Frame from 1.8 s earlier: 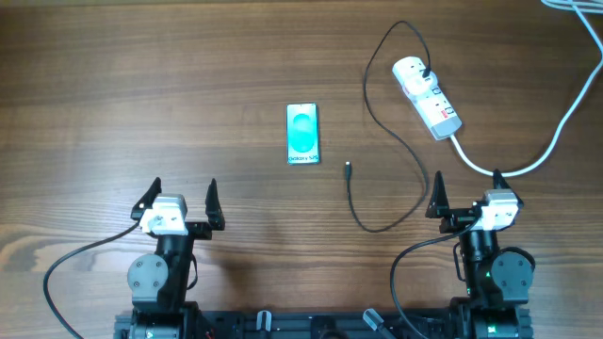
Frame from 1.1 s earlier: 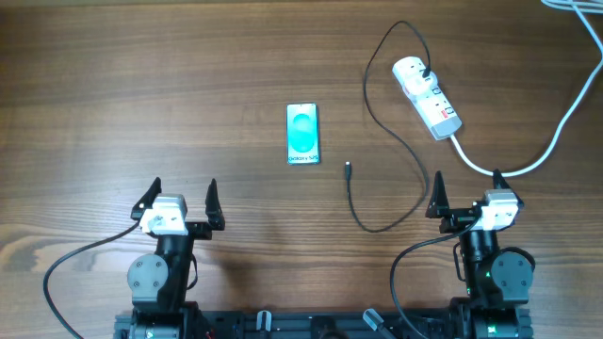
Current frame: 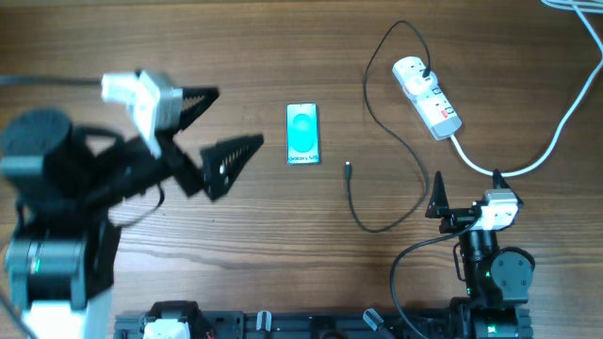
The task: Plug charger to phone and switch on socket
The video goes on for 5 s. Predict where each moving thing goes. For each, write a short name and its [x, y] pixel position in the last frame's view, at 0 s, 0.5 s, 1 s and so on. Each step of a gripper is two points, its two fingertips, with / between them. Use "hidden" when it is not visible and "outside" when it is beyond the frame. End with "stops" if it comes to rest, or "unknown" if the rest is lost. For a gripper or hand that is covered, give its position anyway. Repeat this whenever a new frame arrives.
robot's left gripper: [219, 88]/[259, 132] [264, 112]/[315, 109] [271, 118]/[317, 105] [282, 117]/[326, 111] [284, 130]/[325, 127] [286, 131]/[327, 129] [286, 132]/[326, 130] [285, 133]/[325, 130] [282, 134]/[323, 132] [286, 134]/[318, 132] [287, 137]/[316, 135]

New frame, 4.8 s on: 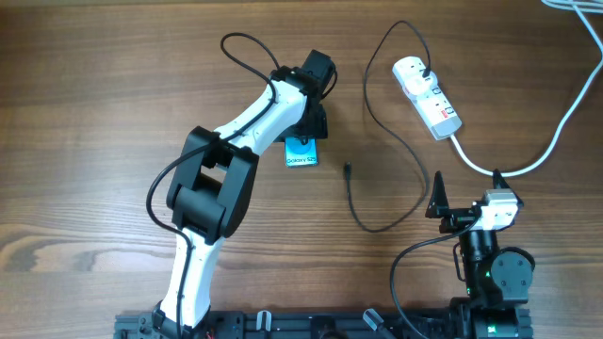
robot's left gripper: [287, 136]/[316, 134] [289, 136]/[319, 133] [291, 125]/[333, 119] [285, 135]/[320, 135] [275, 133]/[315, 130] [285, 136]/[326, 135] [281, 136]/[321, 133] [281, 136]/[321, 133] [286, 136]/[317, 134] [286, 138]/[314, 136] [298, 140]/[328, 136]

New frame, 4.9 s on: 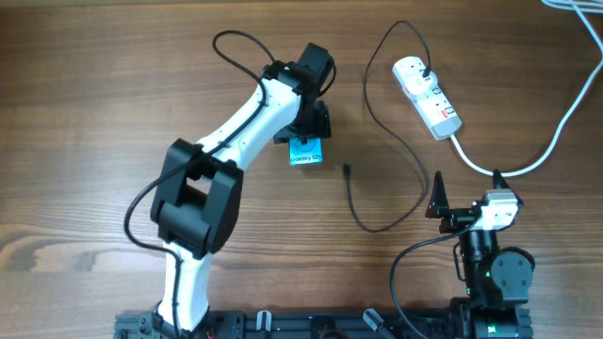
blue-screen Galaxy phone: [304, 134] [317, 108] [318, 86] [309, 75] hidden hidden hidden hidden hidden [288, 72] [276, 82]
robot's left gripper: [292, 137]/[321, 134] [322, 126]/[339, 105] [320, 101]/[330, 71] [303, 88]/[308, 54] [304, 89]/[308, 54] [304, 89]/[309, 54] [304, 89]/[309, 54] [301, 88]/[305, 41] [303, 81]/[304, 48] [303, 75]/[304, 55] [304, 63]/[304, 62]
robot's right gripper: [438, 173]/[492, 171] [438, 173]/[492, 171] [416, 206]/[421, 181] [407, 137]/[443, 145] [300, 89]/[356, 92] [286, 78]/[326, 81] [303, 73]/[311, 74] [315, 62]/[316, 63] [318, 70]/[318, 72] [306, 73]/[307, 75] [281, 32]/[307, 80]

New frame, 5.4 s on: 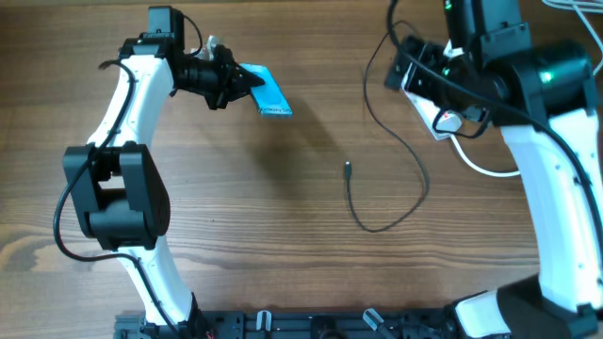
blue-screen Galaxy phone: [266, 90] [208, 112] [196, 117] [197, 117] [197, 117] [197, 115] [197, 115] [197, 115] [200, 111] [206, 101] [239, 72]
black charger cable: [389, 137] [389, 137] [389, 137] [389, 137] [389, 137] [389, 137] [389, 137] [388, 137] [387, 137] [384, 137] [372, 130]
robot's left gripper: [263, 85]/[263, 84] [189, 103]/[190, 102] [188, 103]/[189, 103] [188, 103]/[189, 102] [188, 103]/[189, 102] [188, 102]/[189, 101] [188, 101]/[189, 101] [188, 101]/[189, 101] [188, 101]/[189, 101] [188, 101]/[189, 101] [246, 47]/[247, 47]
robot's right gripper: [393, 74]/[448, 95] [359, 130]/[403, 131] [340, 186]/[359, 187] [345, 175]/[359, 176] [344, 176]/[358, 177] [343, 177]/[351, 178] [343, 179]/[346, 179] [342, 183]/[348, 184] [342, 180]/[346, 181] [344, 181]/[344, 181] [314, 163]/[315, 163]

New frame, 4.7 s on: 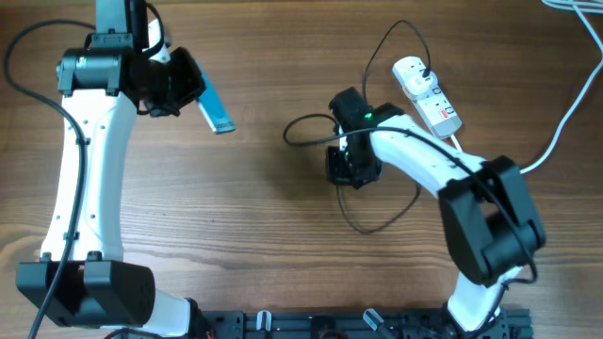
blue-screen Galaxy phone: [209, 97] [259, 56] [301, 72] [305, 73] [294, 71] [288, 69] stops
black charger cable: [383, 137] [366, 125] [358, 123] [357, 121] stops
robot's left gripper: [203, 87]/[204, 86] [258, 46]/[258, 46] [301, 61]/[302, 61] [305, 63]/[305, 63] [287, 58]/[288, 57] stops
robot's right gripper: [336, 182]/[337, 182] [322, 163]/[322, 163] [306, 162]/[307, 162] [305, 155]/[305, 155] [294, 157]/[295, 156] [293, 153]/[293, 153] stops

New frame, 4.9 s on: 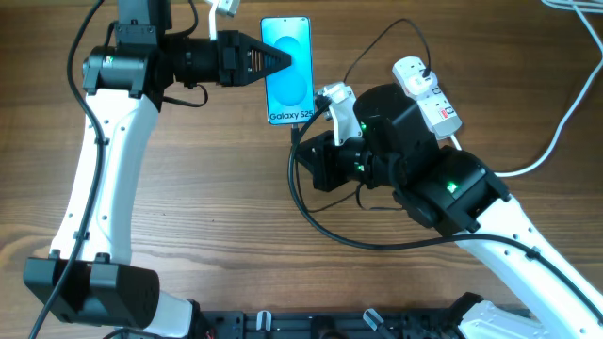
blue-screen Galaxy phone: [287, 70] [287, 70] [287, 71] [287, 74] [286, 76] [283, 74] [281, 75] [288, 107] [297, 136] [304, 143] [303, 147]
black charger cable: [353, 119] [353, 119] [352, 119] [352, 120] [351, 121] [350, 121] [349, 121] [347, 131] [351, 141] [356, 144] [357, 145]
robot's left gripper: [288, 60]/[288, 60] [288, 60]/[288, 60] [288, 60]/[289, 60] [288, 61]/[289, 61] [288, 66]/[289, 66] [285, 66]/[285, 66] [283, 65]/[284, 65] [286, 98]/[286, 98] [300, 131]/[301, 131] [311, 139]/[312, 139] [296, 141]/[305, 140]
robot's right gripper: [295, 151]/[295, 150] [294, 151]/[294, 151] [292, 151]/[293, 151] [292, 150]/[292, 150] [292, 154]/[293, 154] [289, 151]/[289, 151] [288, 136]/[297, 133] [356, 113]/[396, 122] [392, 120]/[436, 139] stops

